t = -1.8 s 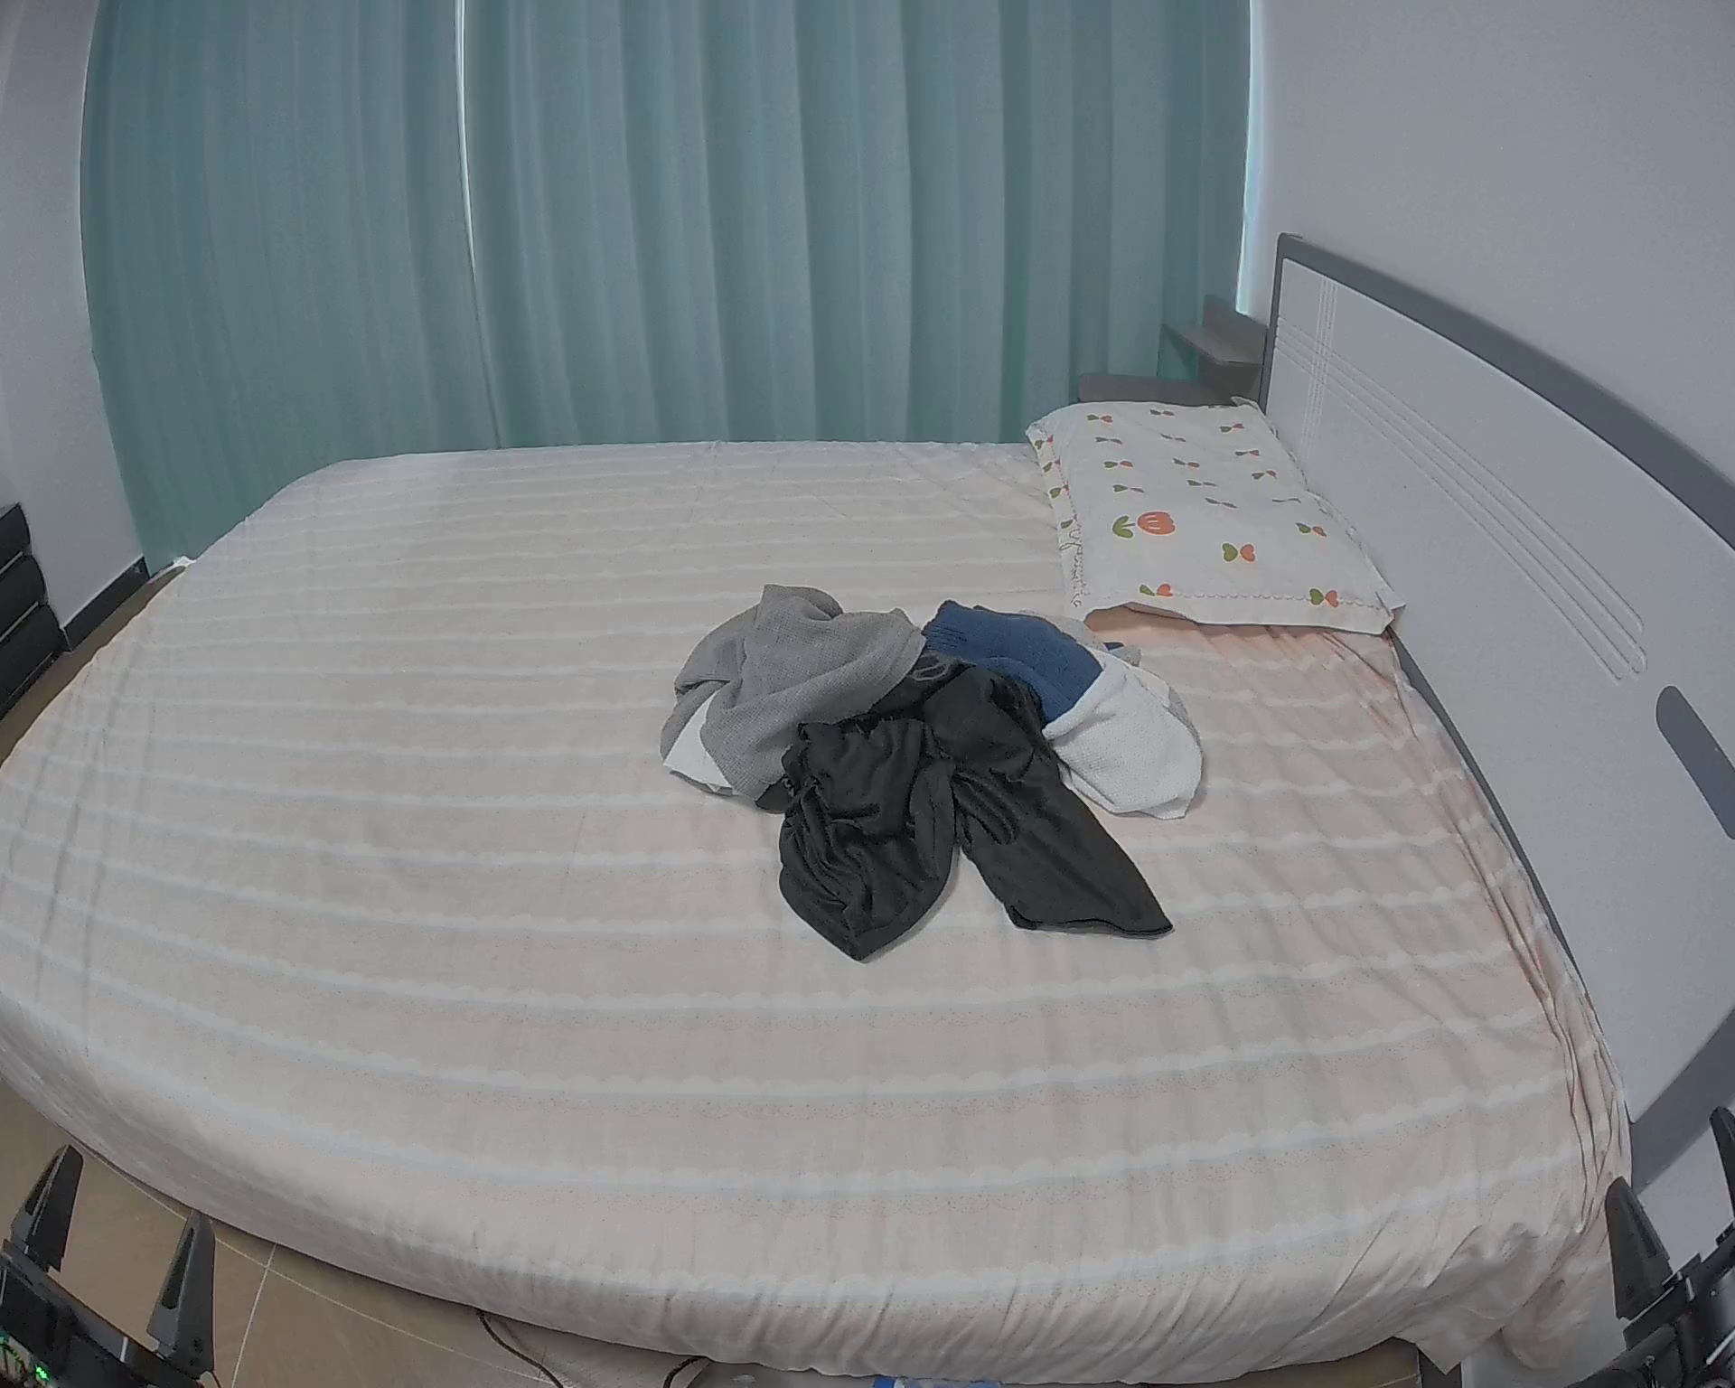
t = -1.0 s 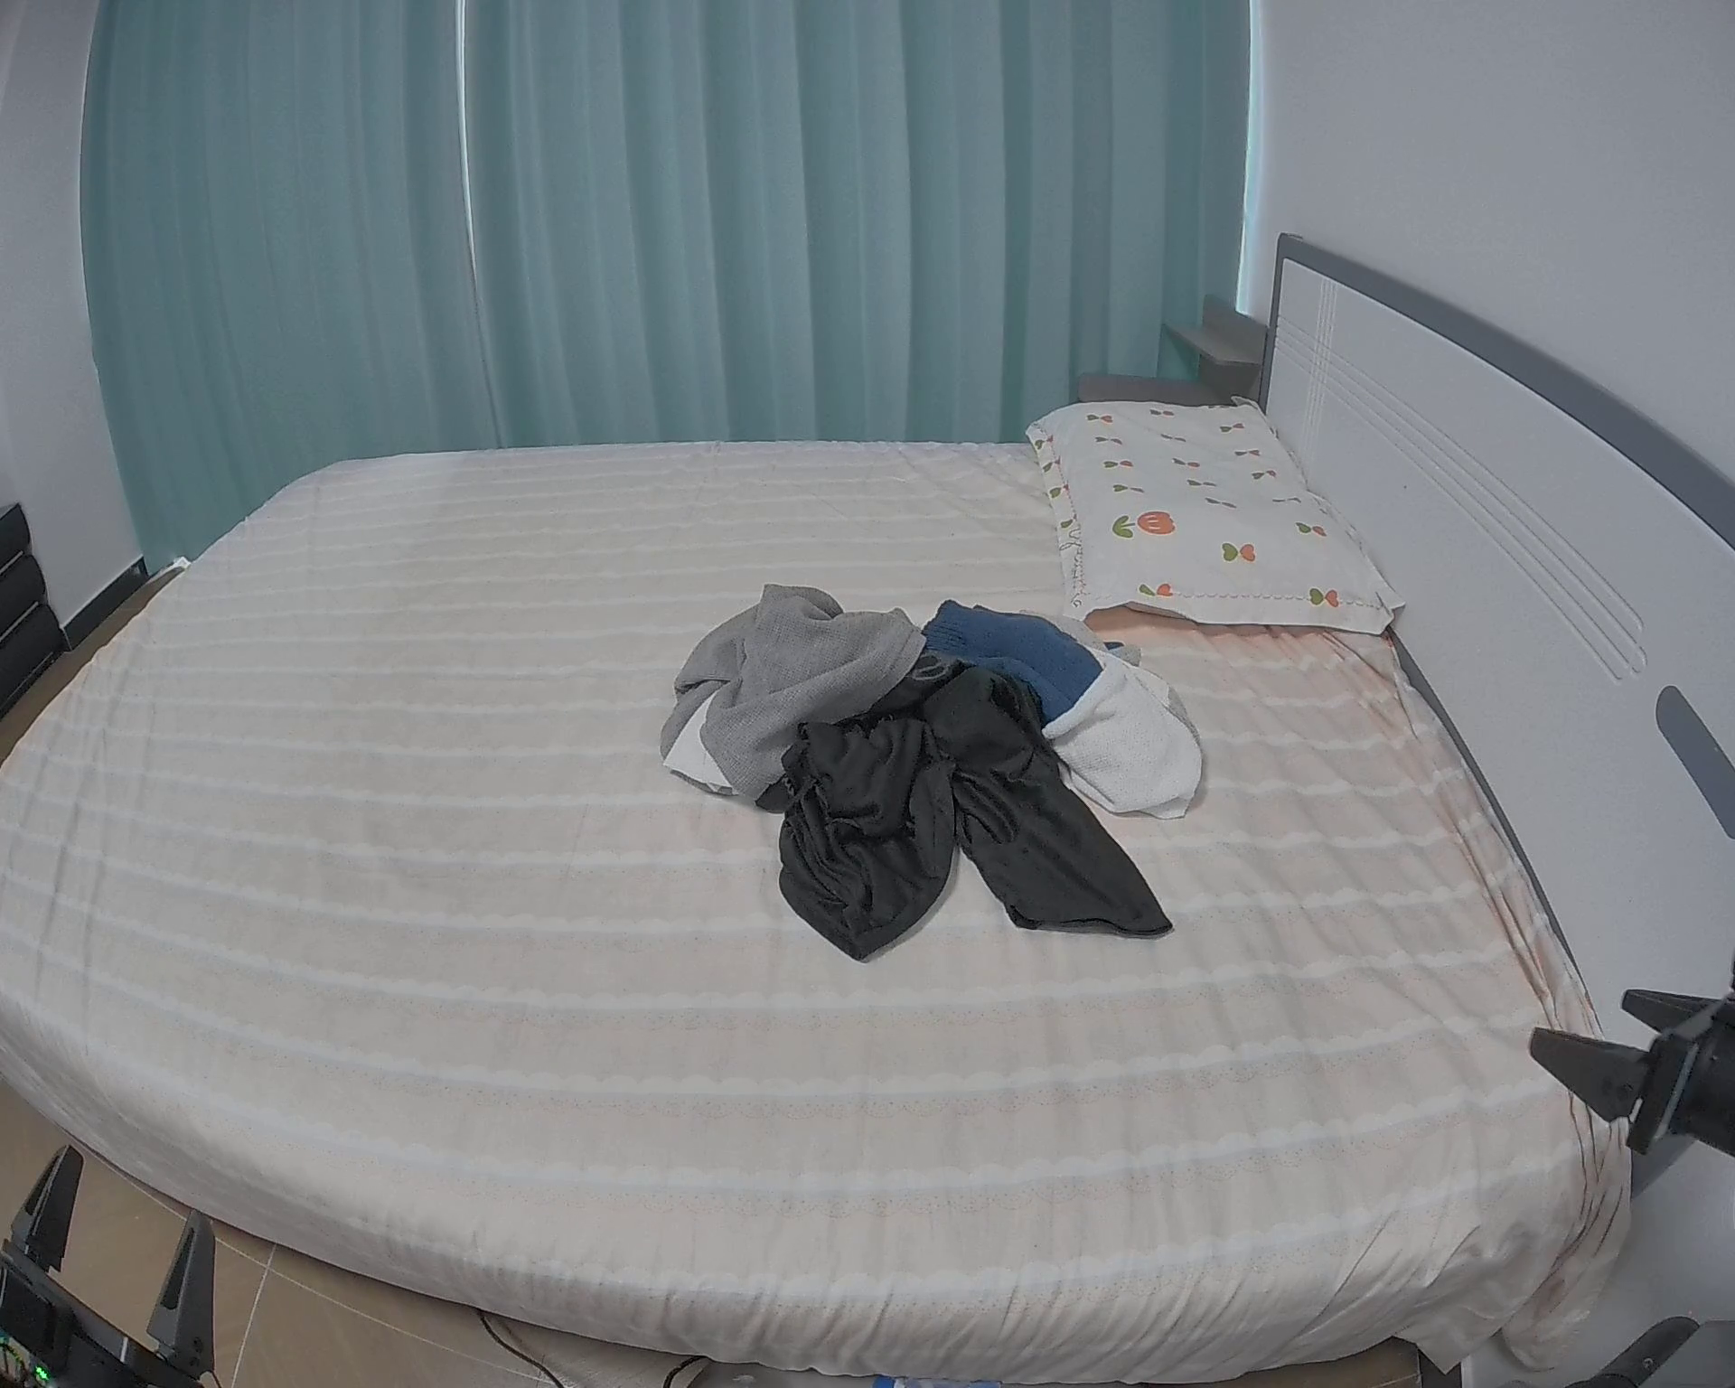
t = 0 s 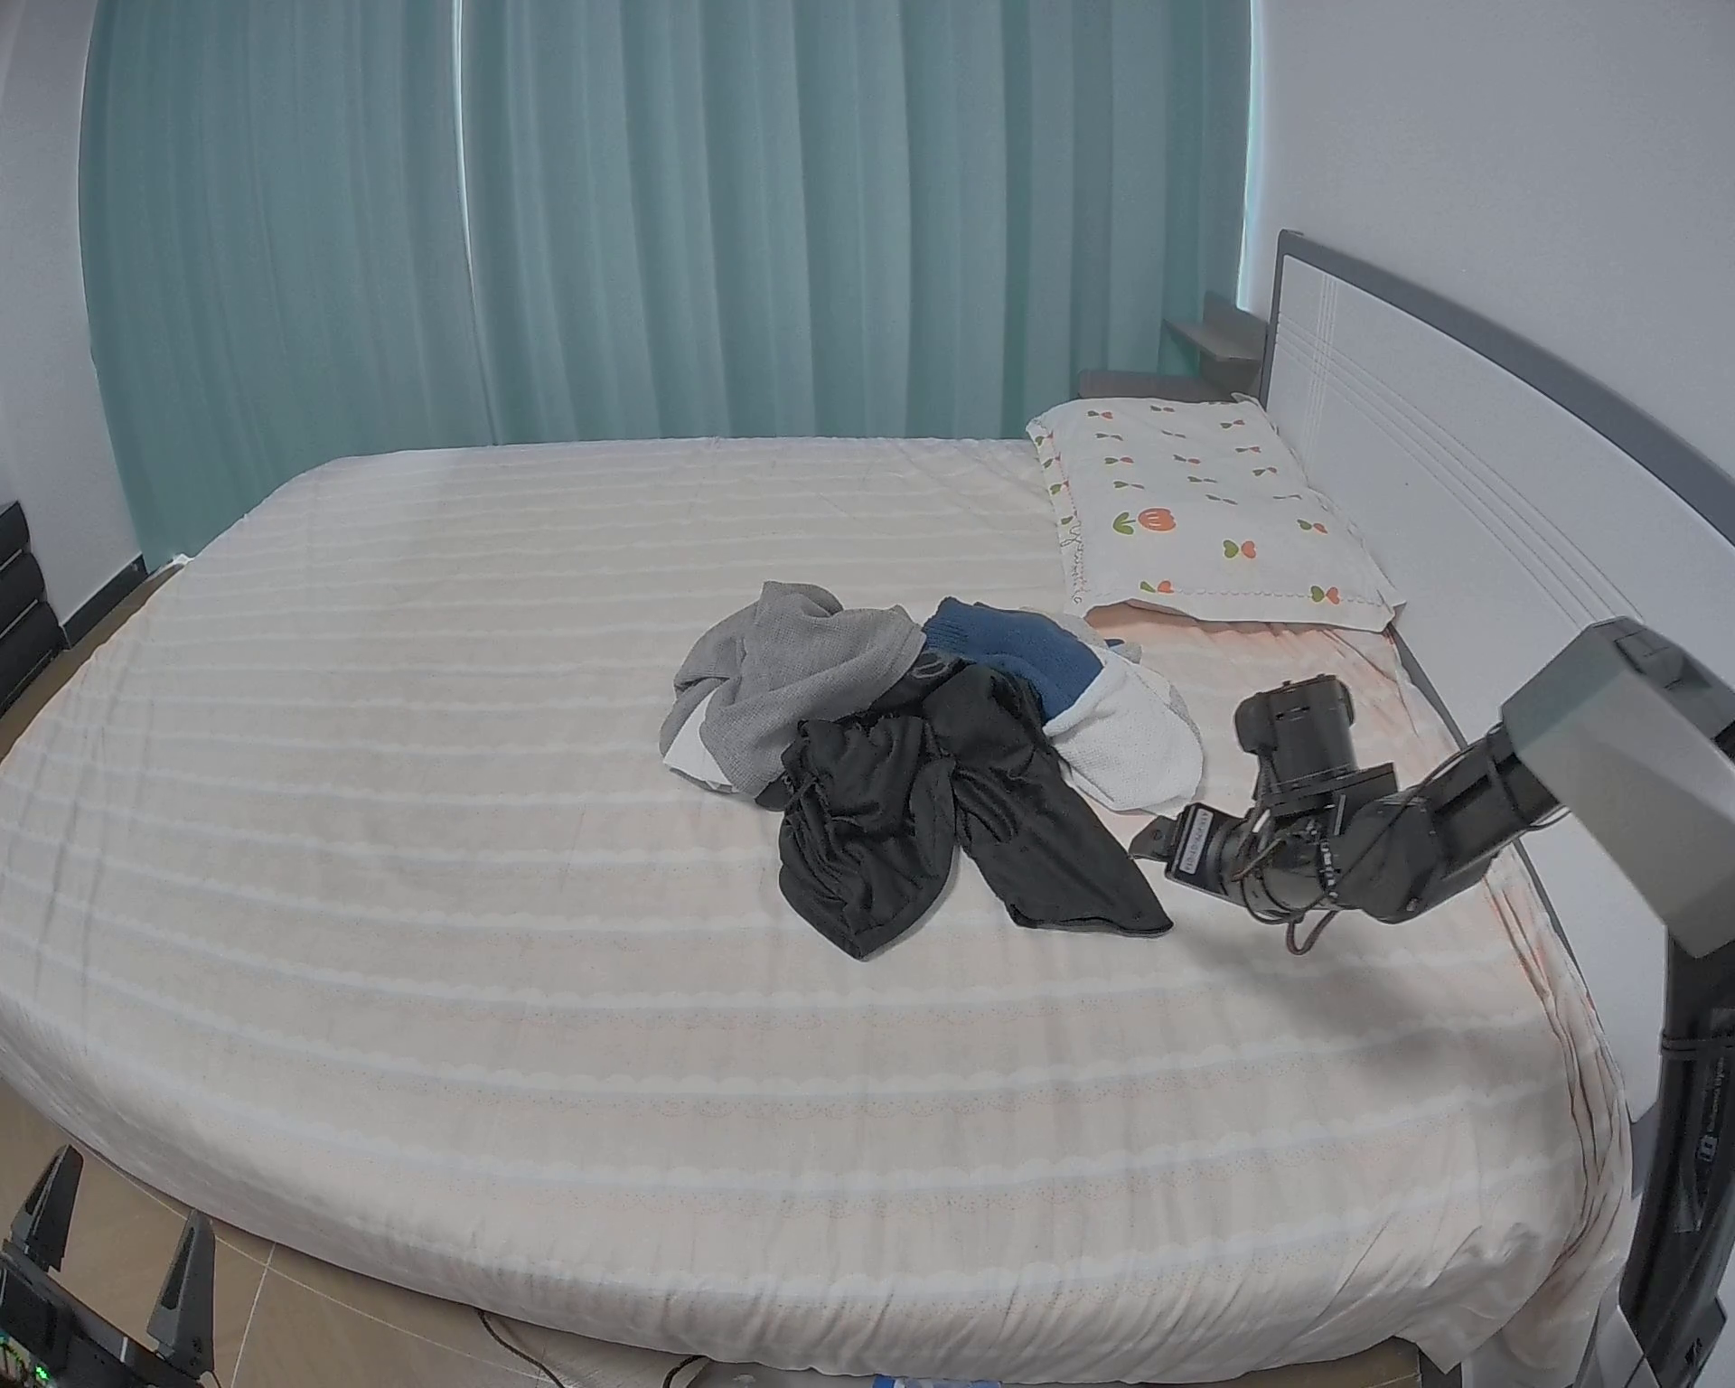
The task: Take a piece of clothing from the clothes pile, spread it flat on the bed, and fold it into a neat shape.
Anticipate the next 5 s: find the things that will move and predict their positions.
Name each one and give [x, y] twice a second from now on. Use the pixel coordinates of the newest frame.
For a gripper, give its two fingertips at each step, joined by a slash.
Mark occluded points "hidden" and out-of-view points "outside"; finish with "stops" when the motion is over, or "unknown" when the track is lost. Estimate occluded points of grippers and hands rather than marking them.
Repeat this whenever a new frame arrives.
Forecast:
black T-shirt: [949, 808] [949, 808] [945, 808] [941, 808] [959, 831] [998, 869] [1022, 886] [1033, 891] [1044, 892] stops
robot's left gripper: [79, 1153]/[201, 1217] [79, 1154]/[202, 1217] [80, 1154]/[202, 1217] [80, 1154]/[202, 1218] [80, 1154]/[202, 1218] [80, 1153]/[203, 1219] [60, 1134]/[177, 1196] [51, 969]/[178, 1050] [308, 902]/[452, 982] [595, 953]/[736, 1008] [776, 950]/[909, 982]
robot's right gripper: [1142, 836]/[1246, 877] [1072, 866]/[1173, 904] [1062, 877]/[1143, 906] [1088, 885]/[1097, 888] [1137, 936]/[1146, 940] [1227, 910]/[1234, 915] [1279, 825]/[1284, 831] [1287, 802]/[1291, 808] [1312, 767]/[1316, 774] [1314, 762]/[1318, 769] [1299, 744]/[1303, 751]

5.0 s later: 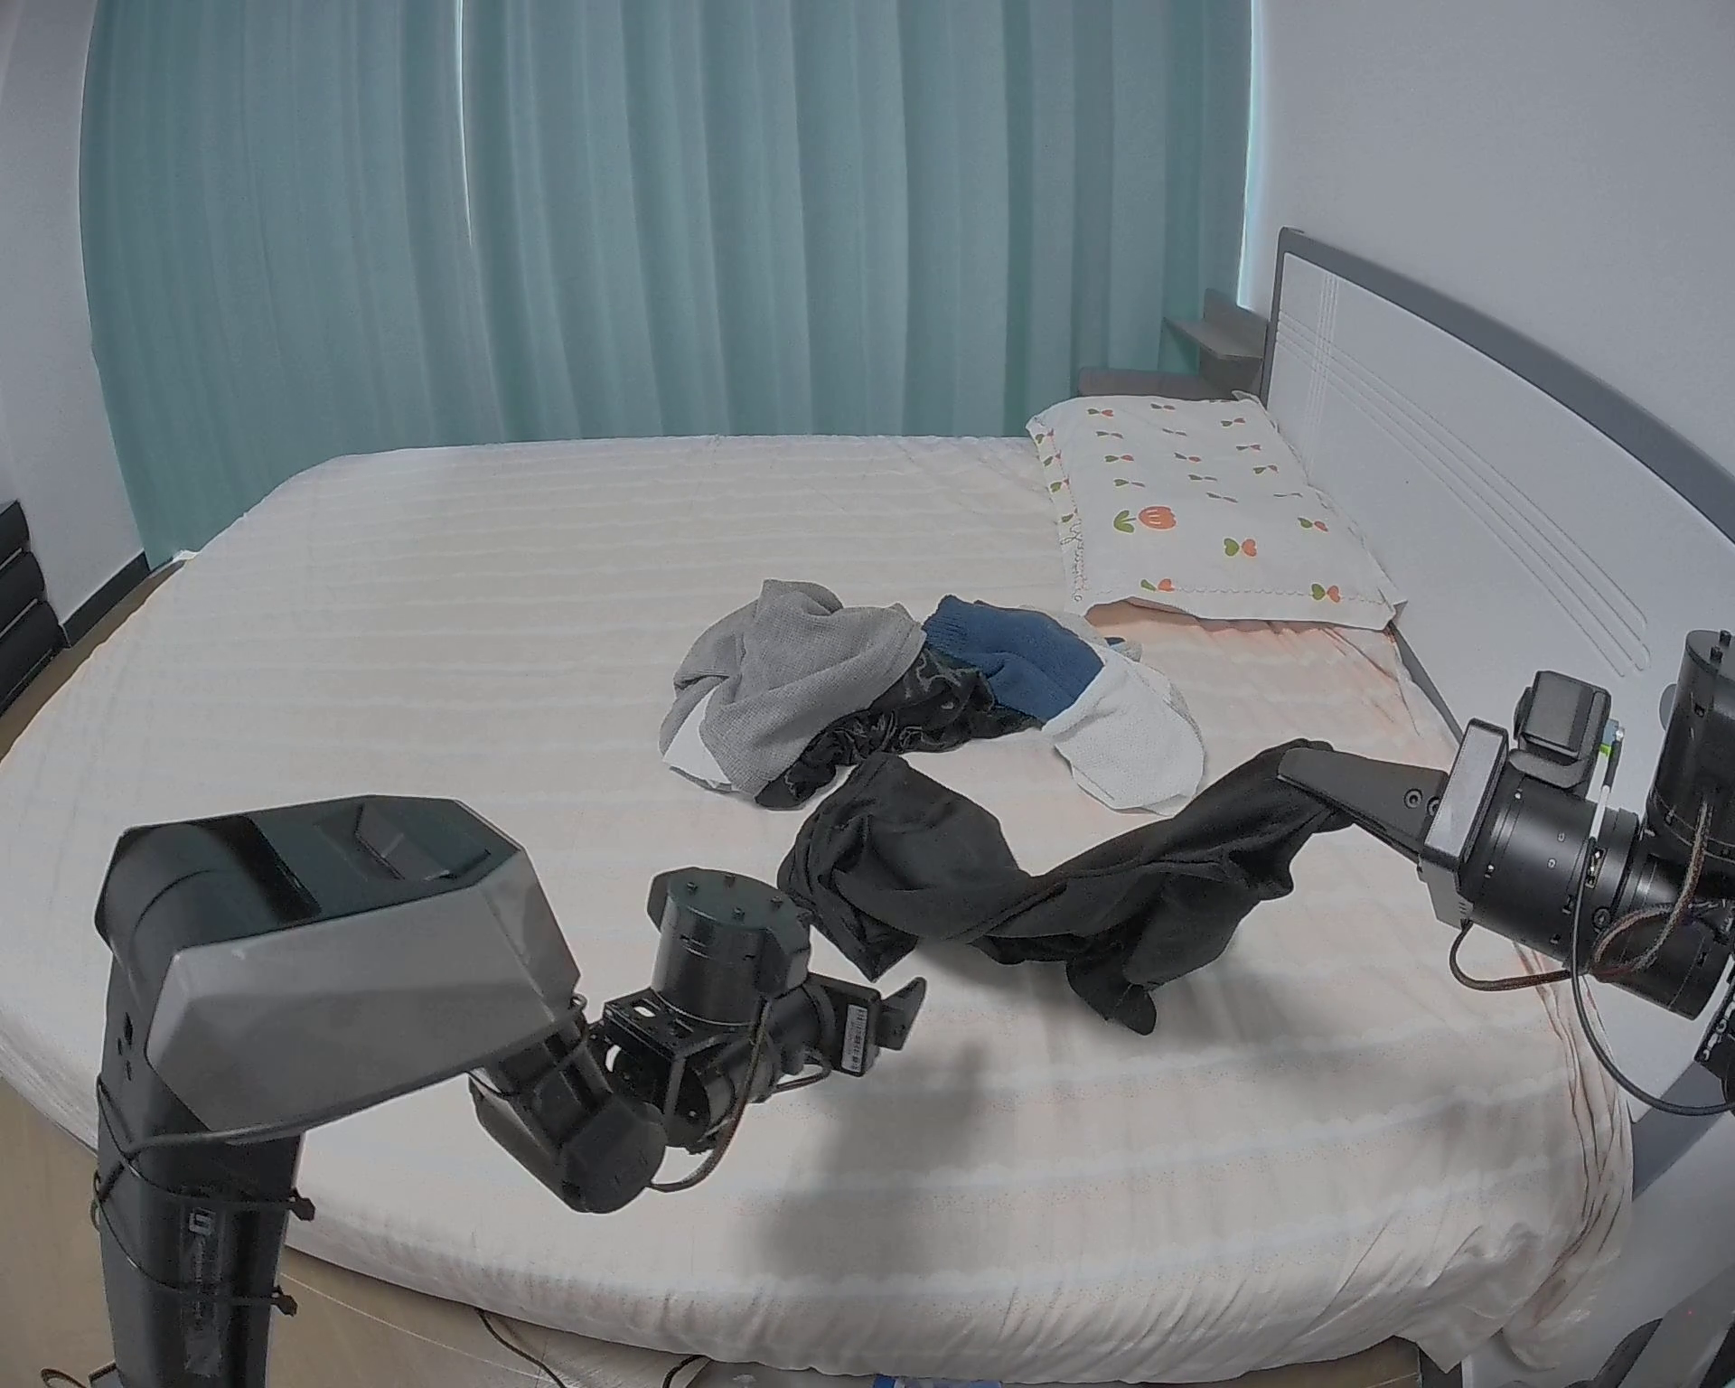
black T-shirt: [1049, 889] [1114, 900] [1120, 908] [1125, 915] [1101, 914] [995, 908] [957, 976] [943, 984] [930, 984] [925, 968] [922, 930]
robot's left gripper: [776, 950]/[909, 982] [810, 908]/[945, 932] [817, 901]/[944, 914] [877, 901]/[884, 900] [754, 787]/[762, 783] [578, 798]/[585, 792] [566, 944]/[572, 939] [555, 1001]/[561, 996] [548, 993]/[553, 987] [539, 967]/[543, 961] [526, 921]/[530, 914]
robot's right gripper: [1299, 744]/[1303, 751] [1345, 679]/[1347, 688] [1378, 655]/[1379, 663] [1365, 670]/[1366, 679] [1352, 677]/[1355, 686] [1341, 643]/[1344, 651] [1299, 714]/[1302, 722] [1278, 739]/[1282, 746] [1274, 738]/[1278, 746] [1277, 738]/[1282, 745] [1295, 641]/[1300, 649]

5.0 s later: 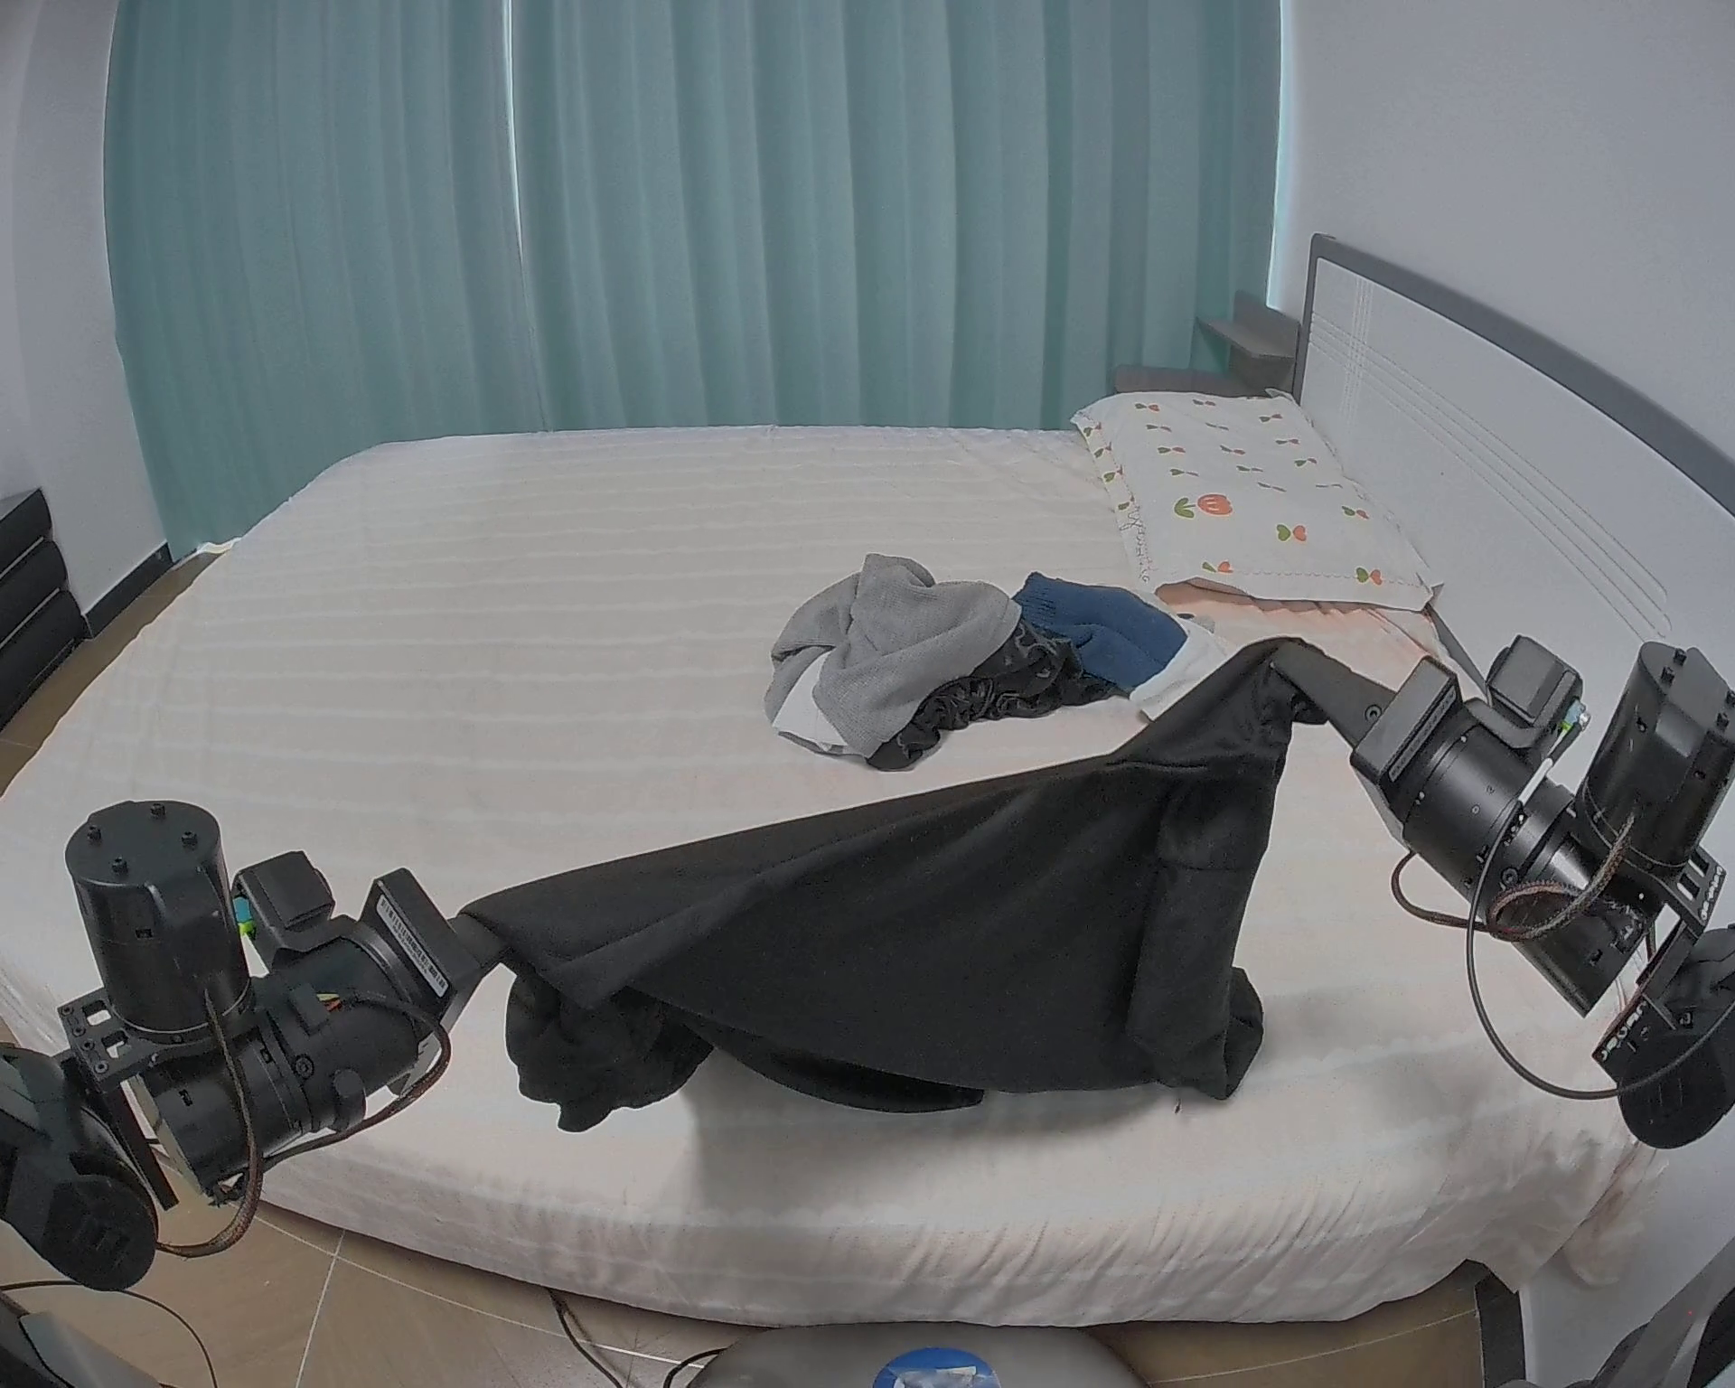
black T-shirt: [922, 930] [891, 909] [870, 898] [865, 897] [868, 889] [875, 874] [881, 859] [916, 779] [928, 809] [922, 912] [921, 1000]
robot's left gripper: [526, 921]/[530, 914] [462, 838]/[466, 831] [437, 808]/[441, 800] [432, 806]/[435, 798] [439, 821]/[442, 814] [453, 831]/[456, 824] [437, 812]/[440, 805] [448, 667]/[452, 658] [562, 697]/[567, 689] [632, 737]/[635, 730] [678, 800]/[683, 794]
robot's right gripper: [1295, 641]/[1300, 649] [1292, 628]/[1296, 636] [1291, 623]/[1295, 631] [1286, 634]/[1290, 642] [1283, 638]/[1287, 646] [1278, 645]/[1282, 653] [1391, 521]/[1392, 531] [1443, 216]/[1446, 228] [1291, 399]/[1297, 407] [1207, 518]/[1213, 524] [1144, 645]/[1150, 650]

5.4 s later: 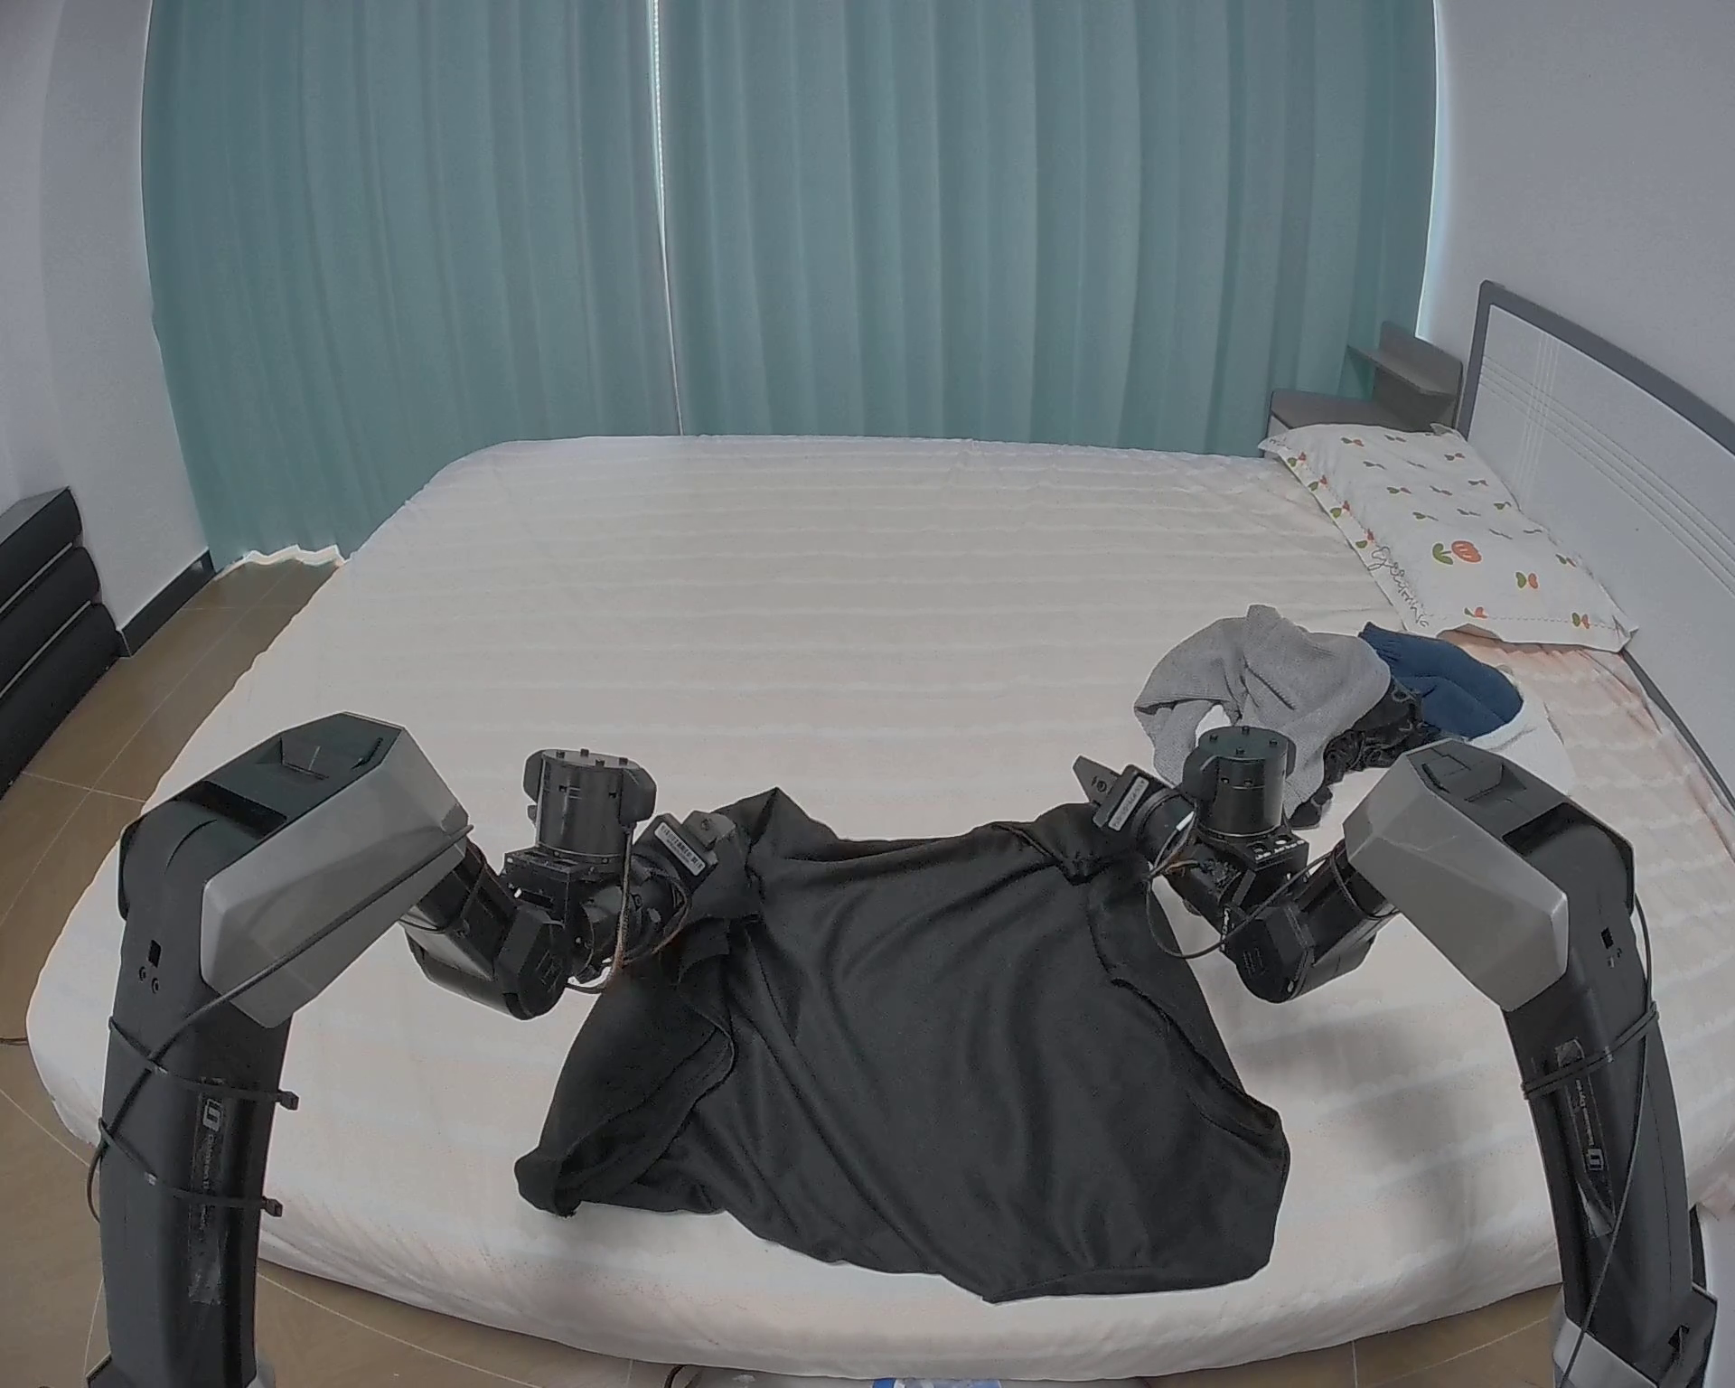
black T-shirt: [916, 1044] [916, 1044] [916, 1044] [916, 1044] [916, 1044] [927, 1039] [932, 1038] [933, 1031] [933, 1023] [931, 976] [930, 947]
robot's left gripper: [652, 911]/[723, 830] [617, 970]/[691, 887] [599, 995]/[661, 893] [597, 1025]/[655, 924] [598, 1031]/[656, 930] [596, 1036]/[655, 936] [594, 1043]/[654, 944] [593, 1046]/[653, 947] [595, 1043]/[653, 944] [586, 1065]/[655, 975] [551, 1059]/[630, 979]
robot's right gripper: [1091, 751]/[1162, 792] [1150, 818]/[1230, 865] [1104, 858]/[1194, 898] [1070, 902]/[1170, 922] [1126, 923]/[1131, 924] [1207, 882]/[1212, 883] [1245, 873]/[1249, 875] [1219, 834]/[1293, 883] [1257, 894]/[1332, 951] [1272, 973]/[1337, 1031] [1250, 1003]/[1319, 1057]

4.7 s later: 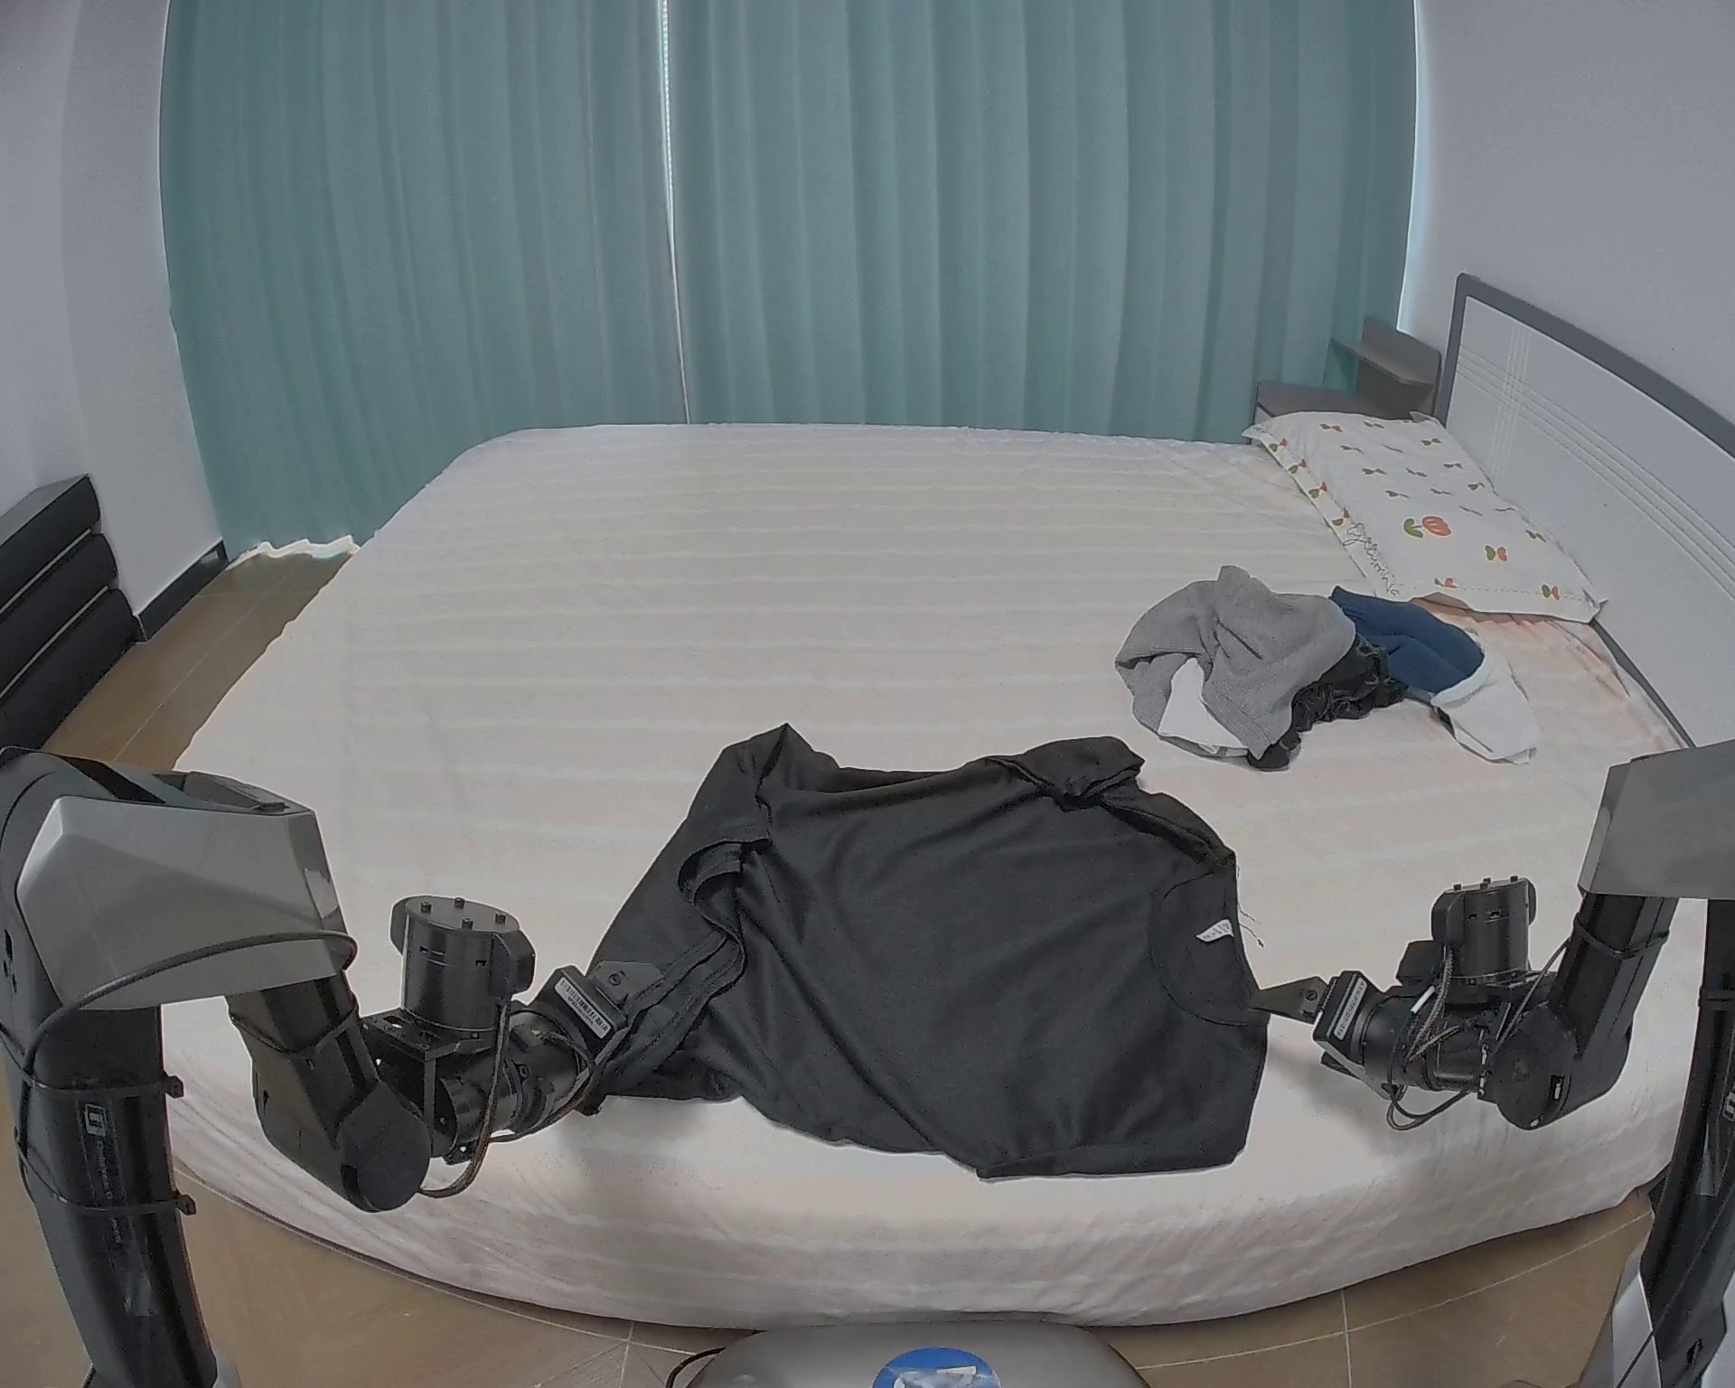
black T-shirt: [930, 951] [930, 943] [929, 943] [923, 942] [916, 935] [909, 929] [905, 923] [903, 919] [903, 919] [901, 917] [892, 908]
robot's left gripper: [580, 1065]/[650, 978] [552, 1053]/[632, 975] [553, 1051]/[627, 992] [518, 1007]/[522, 1003] stops
robot's right gripper: [1261, 988]/[1329, 1045] [1246, 1005]/[1316, 1059] [1245, 1002]/[1315, 1055] [1227, 996]/[1298, 1048] [1204, 980]/[1266, 1022] [1227, 886]/[1231, 888] [1211, 828]/[1217, 833] [1202, 849]/[1263, 900] [1173, 908]/[1239, 953] [1179, 922]/[1203, 938] [1195, 834]/[1198, 838]

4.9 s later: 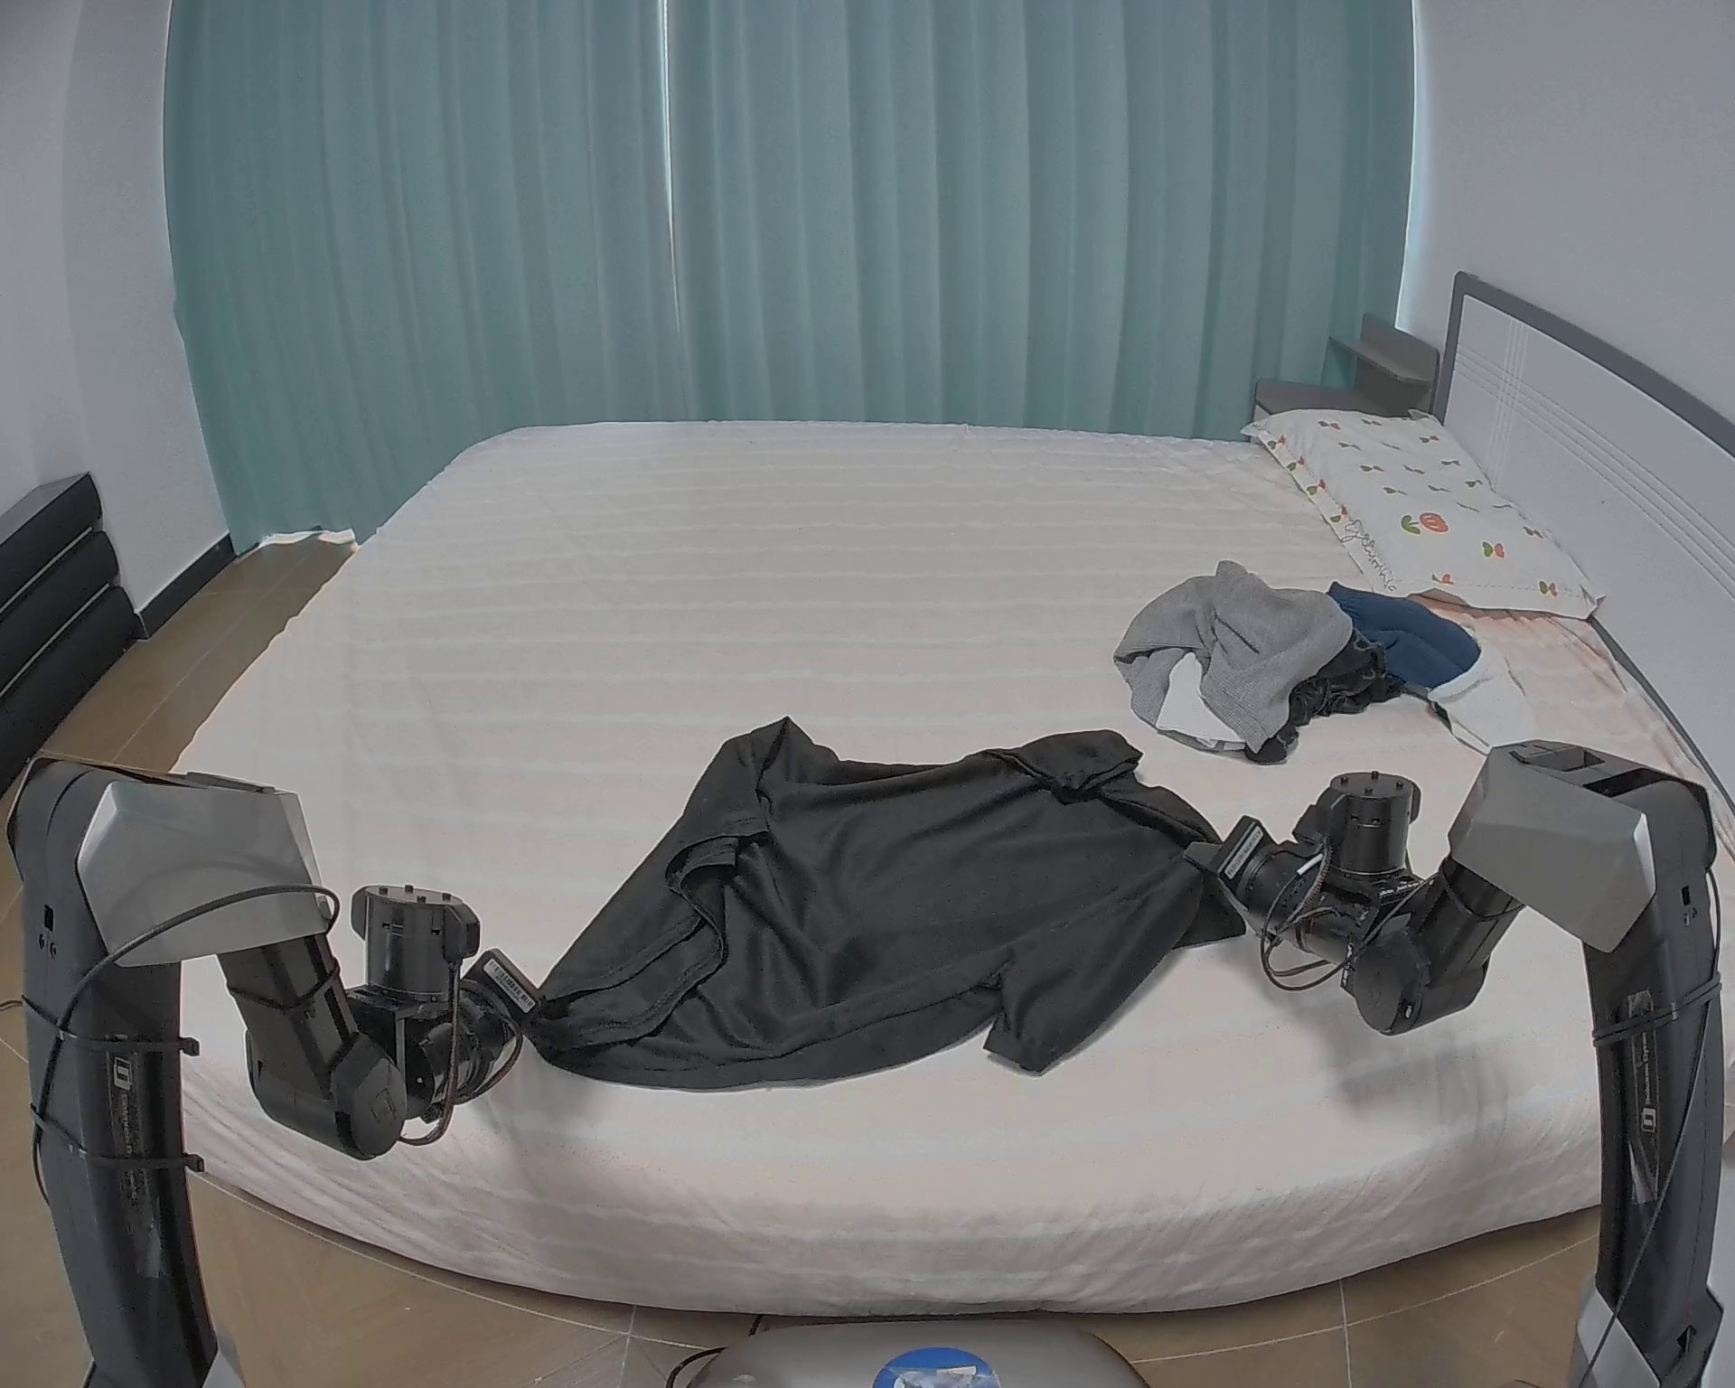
black T-shirt: [892, 908] [892, 908] [892, 908] [892, 908] [896, 908] [907, 908] [933, 944] [946, 988] [946, 1009] stops
robot's left gripper: [512, 1005]/[516, 1001] [512, 1005]/[516, 1001] [512, 1006]/[516, 1001] [512, 1005]/[516, 1001] [513, 1002]/[517, 998] [512, 1004]/[516, 999] [506, 1054]/[510, 1051] [503, 1142]/[510, 1139] [472, 1152]/[581, 1105] [508, 1088]/[599, 1015] [512, 1094]/[602, 1022]
robot's right gripper: [1195, 840]/[1198, 844] [1175, 810]/[1227, 870] [1140, 914]/[1211, 965] [1087, 940]/[1165, 985] [1124, 980]/[1129, 983] [1171, 958]/[1176, 961] [1278, 1042]/[1284, 1042] [1343, 1116]/[1349, 1114] [1271, 1072]/[1369, 1072] [1233, 976]/[1320, 1009] [1237, 958]/[1318, 994]

